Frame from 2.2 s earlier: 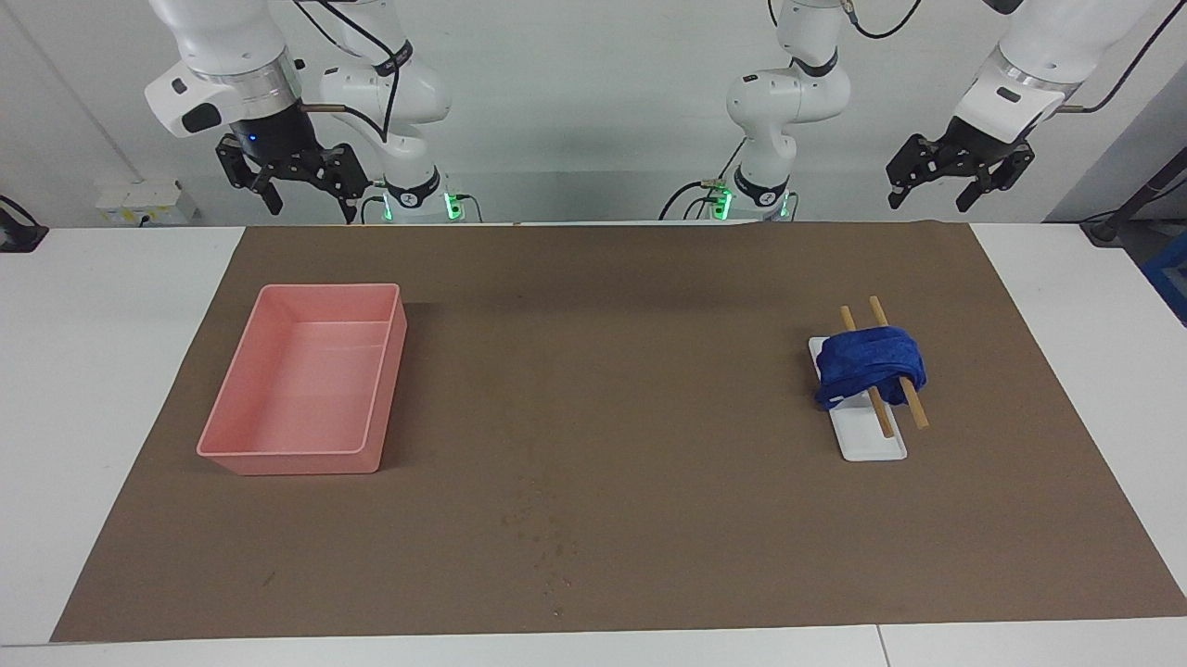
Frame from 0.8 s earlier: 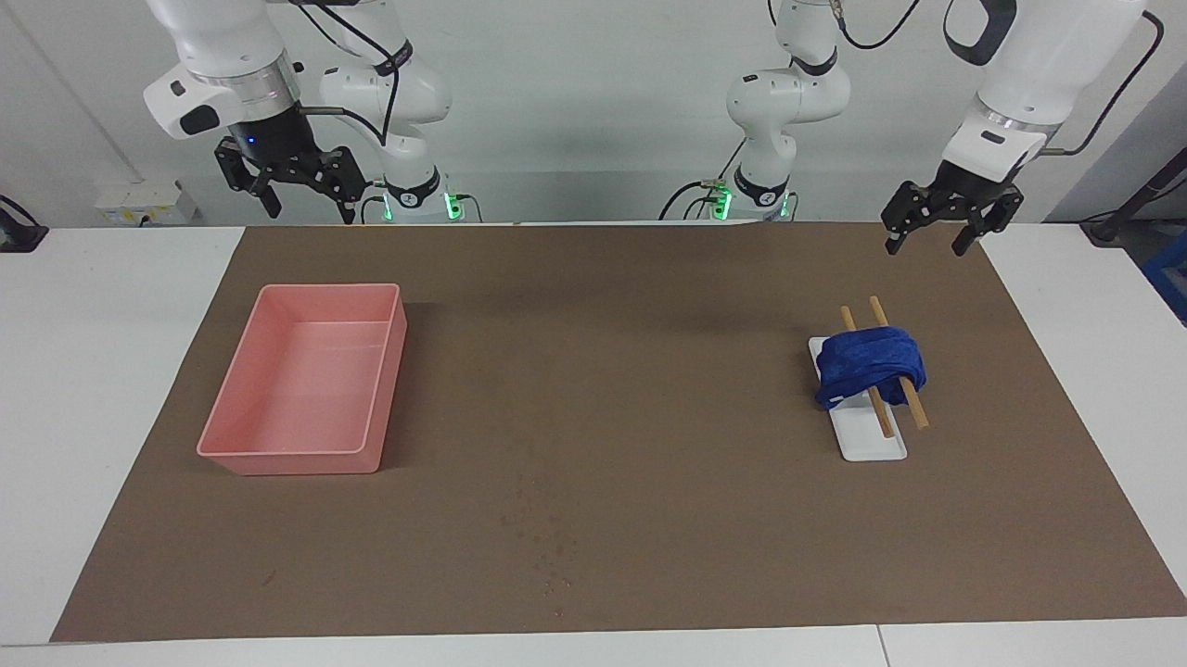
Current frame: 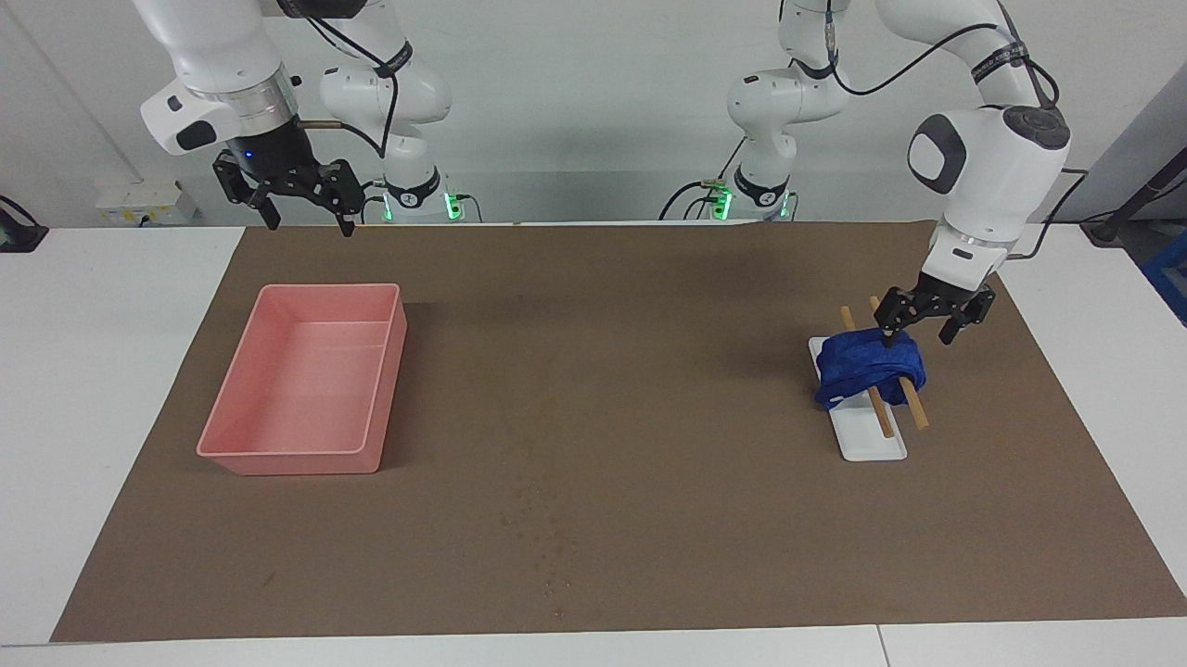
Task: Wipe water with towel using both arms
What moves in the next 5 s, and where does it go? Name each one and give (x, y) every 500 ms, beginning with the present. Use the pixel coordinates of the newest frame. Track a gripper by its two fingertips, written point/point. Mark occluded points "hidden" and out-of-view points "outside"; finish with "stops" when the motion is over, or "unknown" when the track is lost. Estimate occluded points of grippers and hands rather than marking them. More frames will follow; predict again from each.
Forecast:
blue towel: (870, 365) (870, 367) (868, 369) (873, 366) (843, 344) (794, 312) (740, 295) (687, 286) (651, 278) (643, 261) (645, 256)
robot's left gripper: (891, 345)/(946, 340) (887, 363)/(940, 359) (895, 369)/(923, 366) (905, 365)/(916, 364) (908, 323)/(915, 320) (834, 292)/(836, 286) (772, 276)/(770, 269) (719, 266)/(717, 258) (686, 258)/(682, 249) (680, 237)/(676, 228) (680, 233)/(677, 225)
robot's right gripper: (278, 225)/(347, 232) (278, 232)/(346, 239) (278, 232)/(346, 239) (275, 232)/(343, 240) (275, 232)/(343, 240) (303, 231)/(369, 233) (371, 220)/(430, 220) (460, 190)/(499, 216) (552, 170)/(581, 202) (604, 169)/(626, 203) (627, 186)/(638, 224)

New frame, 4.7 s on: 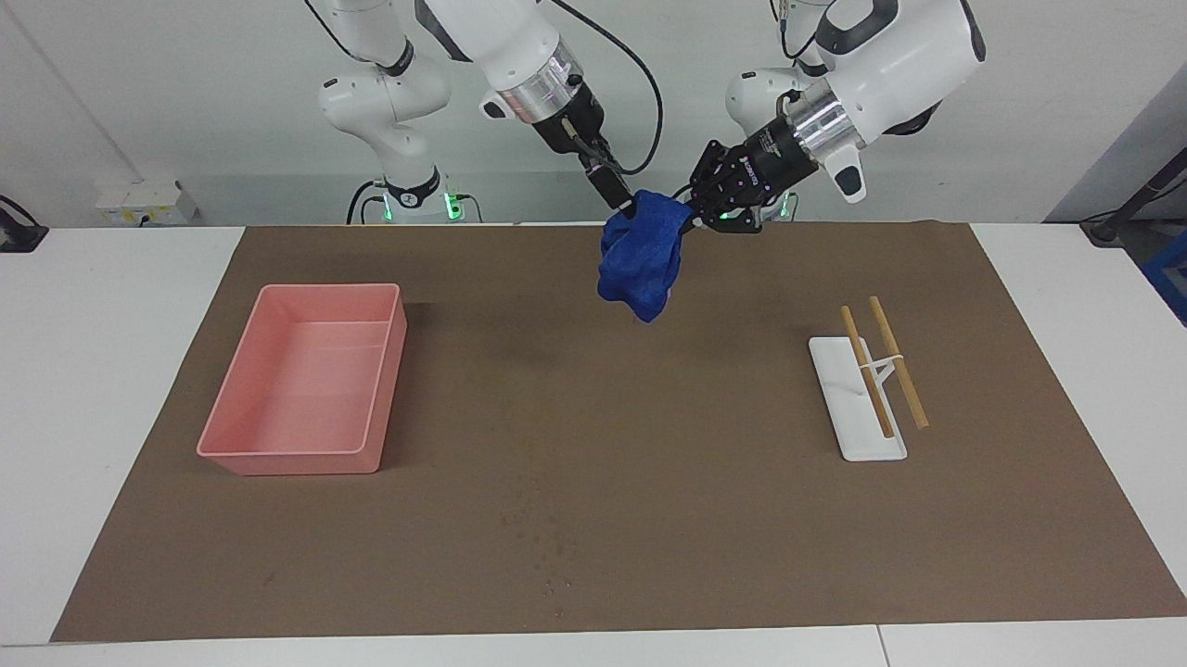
blue towel: (642, 254) (647, 257) (641, 242) (652, 230) (644, 235) (616, 253) (579, 274) (563, 305) (561, 329) (548, 342) (546, 355)
robot's left gripper: (679, 231)/(676, 223) (681, 233)/(677, 224) (675, 208)/(672, 200) (680, 192)/(676, 184) (687, 193)/(676, 168) (749, 220)/(731, 181) (810, 238)/(828, 218) (842, 255)/(892, 246) (862, 274)/(923, 271) (867, 272)/(929, 270) (877, 234)/(940, 234)
robot's right gripper: (619, 178)/(635, 214) (631, 188)/(639, 225) (649, 195)/(658, 231) (656, 214)/(660, 226) (647, 222)/(652, 230) (622, 247)/(630, 253) (571, 255)/(583, 257) (556, 293)/(568, 291) (547, 316)/(558, 314) (528, 331)/(540, 329) (527, 344)/(539, 342)

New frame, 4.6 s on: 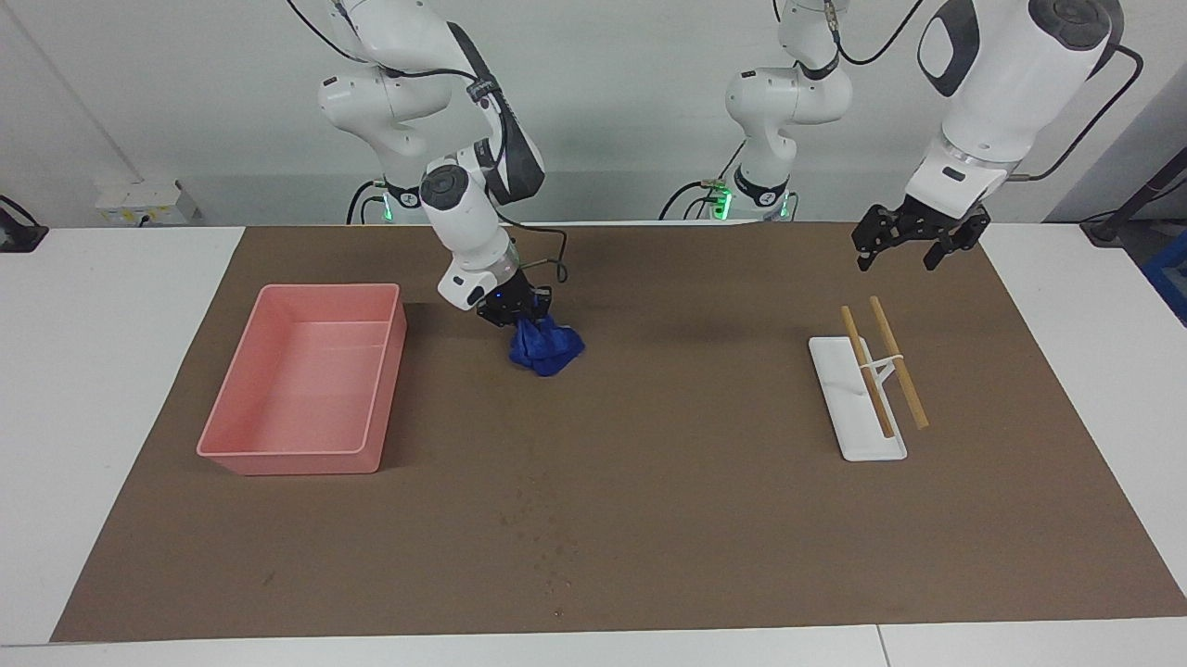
blue towel: (545, 345) (546, 358) (547, 373) (545, 421) (551, 484) (529, 495) (475, 397) (374, 359) (330, 371) stops
robot's left gripper: (867, 265)/(928, 263) (877, 234)/(941, 234) stops
robot's right gripper: (526, 332)/(538, 330) (527, 347)/(539, 345) (526, 365)/(538, 362) (524, 413)/(536, 410) (533, 472)/(546, 470) (517, 484)/(531, 481) (474, 385)/(489, 382) (360, 337)/(374, 336) (308, 361)/(321, 360) (311, 366)/(342, 367) (290, 321)/(350, 323)

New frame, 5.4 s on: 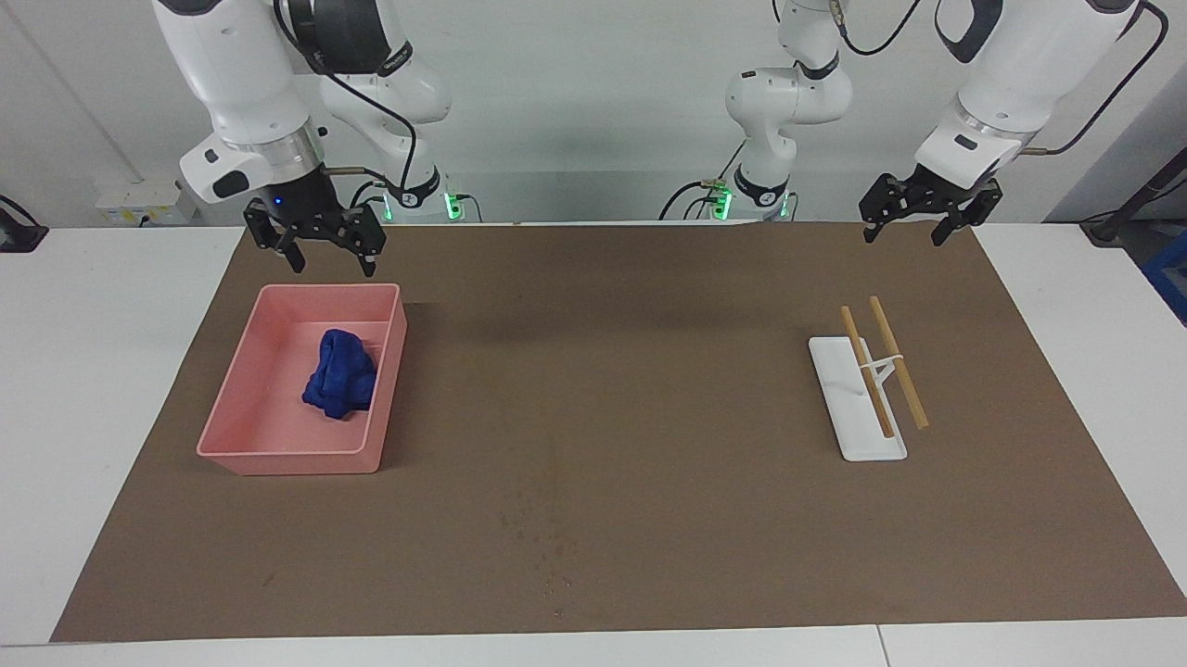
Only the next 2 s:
robot's right gripper: (303, 267)/(369, 271) (284, 226)/(354, 232) (280, 219)/(349, 225) (271, 215)/(339, 223) (272, 219)/(339, 227)

